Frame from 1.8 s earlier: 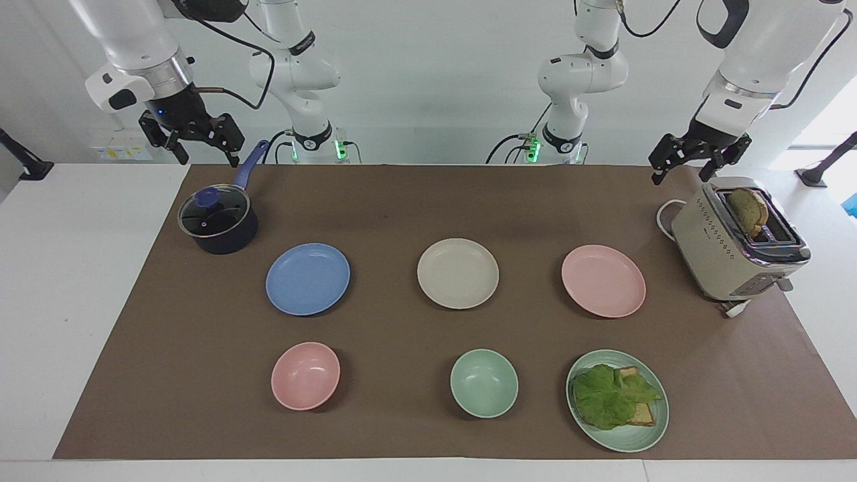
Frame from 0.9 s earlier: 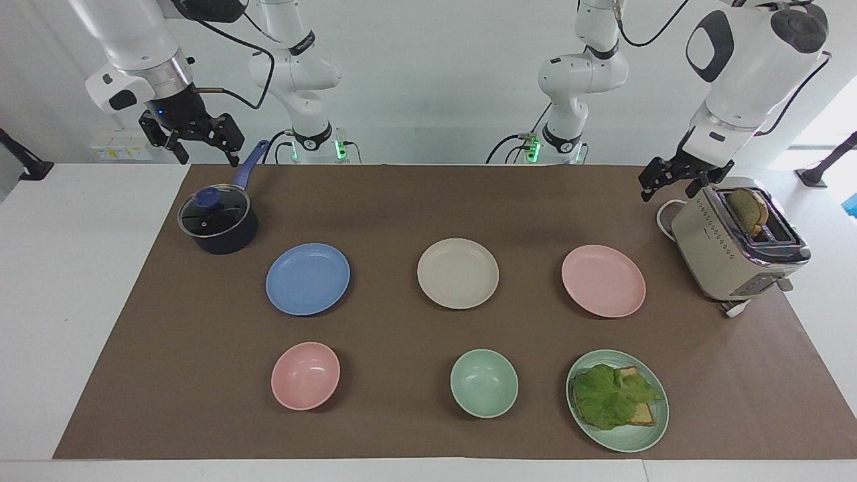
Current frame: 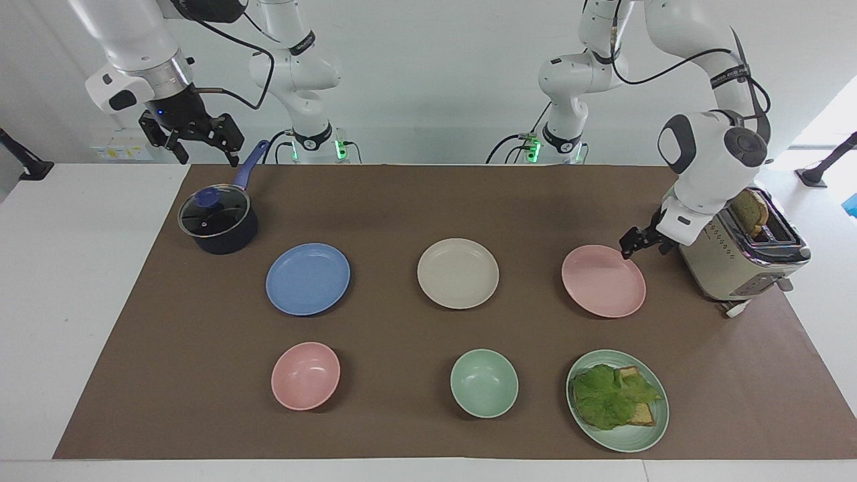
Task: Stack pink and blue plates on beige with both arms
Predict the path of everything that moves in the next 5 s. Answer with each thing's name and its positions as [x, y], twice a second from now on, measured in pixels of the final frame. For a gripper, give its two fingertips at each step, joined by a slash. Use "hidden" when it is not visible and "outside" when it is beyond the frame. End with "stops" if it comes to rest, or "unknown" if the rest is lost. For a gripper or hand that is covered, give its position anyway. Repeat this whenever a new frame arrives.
pink plate: [604, 281] [604, 281] [603, 281] [598, 277] [593, 268] [567, 256] [512, 257] [462, 265] [459, 269] stops
robot's left gripper: [622, 268]/[654, 263] [623, 272]/[654, 266] [627, 270]/[639, 267] [632, 265]/[633, 264] [624, 250]/[625, 250] [571, 241]/[572, 241] [521, 248]/[522, 248] [495, 250]/[496, 250] [491, 251]/[495, 250] [485, 253]/[511, 246] [546, 266]/[578, 257]

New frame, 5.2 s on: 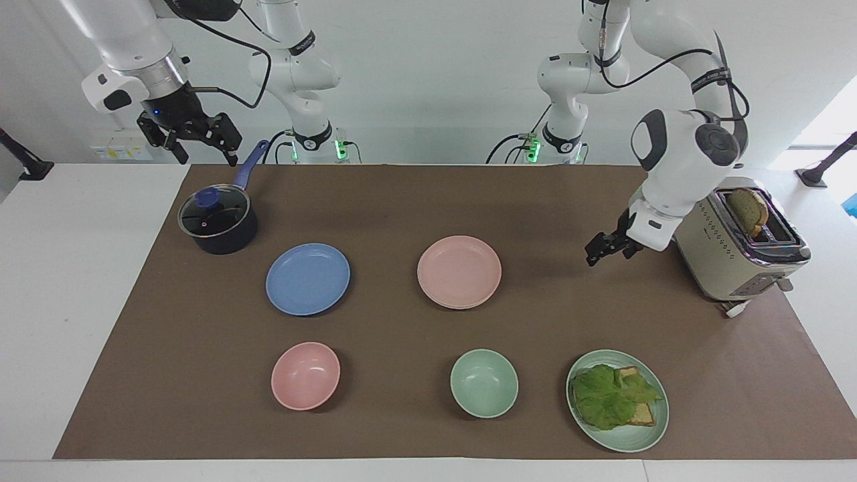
robot's left gripper: [592, 263]/[626, 256] [642, 247]/[680, 244] [661, 216]/[704, 213] [666, 192]/[710, 188] stops
robot's right gripper: [186, 160]/[232, 162] [186, 160]/[232, 162] [186, 160]/[232, 162] [186, 160]/[232, 162] [186, 160]/[232, 162] [186, 160]/[232, 162] [186, 160]/[232, 162] [186, 160]/[232, 162] [188, 169]/[234, 171] [218, 239]/[259, 241] [241, 270]/[277, 271]

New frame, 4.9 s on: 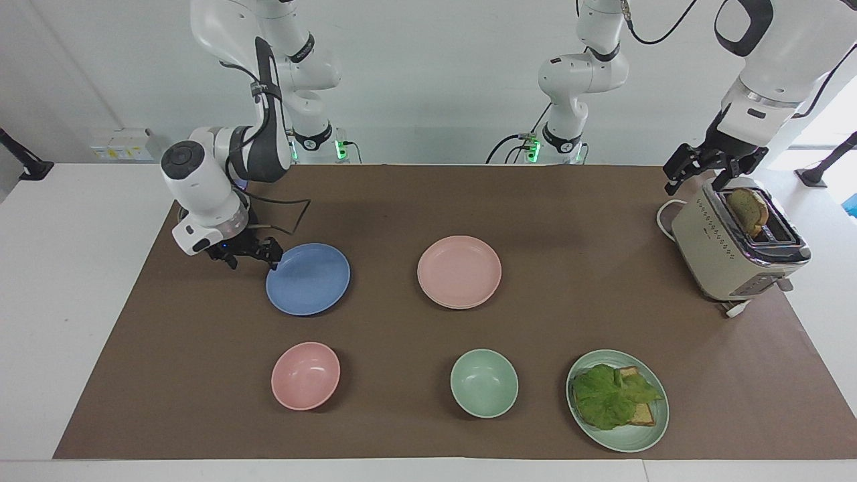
blue plate: [308, 278] [308, 278] [308, 278] [312, 267] [331, 255] [365, 248] [409, 252] [454, 261] stops
robot's right gripper: [237, 267]/[274, 268] [247, 272]/[282, 273] [265, 275]/[282, 276] [269, 271]/[271, 271] [285, 246]/[288, 246] [336, 246]/[338, 246] [391, 254]/[393, 253] [414, 262]/[416, 262] [418, 264]/[421, 263] [417, 264]/[420, 264] [408, 267]/[425, 264]

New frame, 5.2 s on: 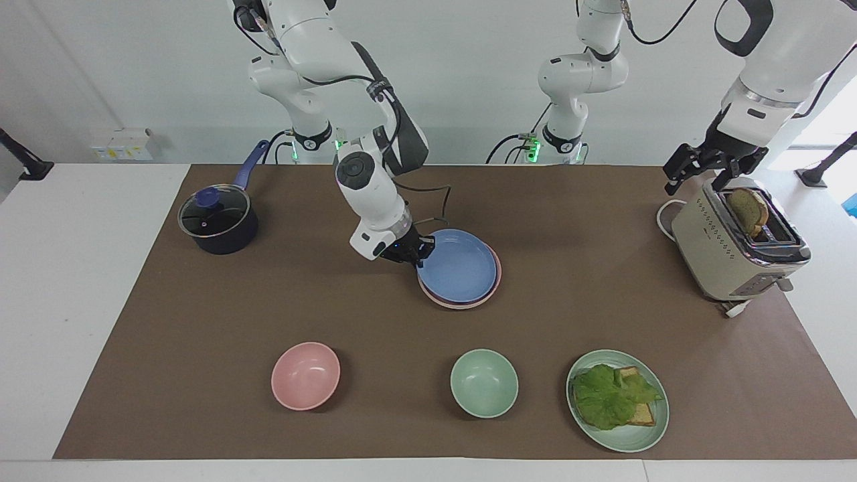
robot's right gripper: [401, 267]/[431, 262] [347, 266]/[386, 262] [318, 256]/[360, 257] [290, 211]/[334, 214] [258, 175]/[303, 181] [195, 154]/[242, 158] stops

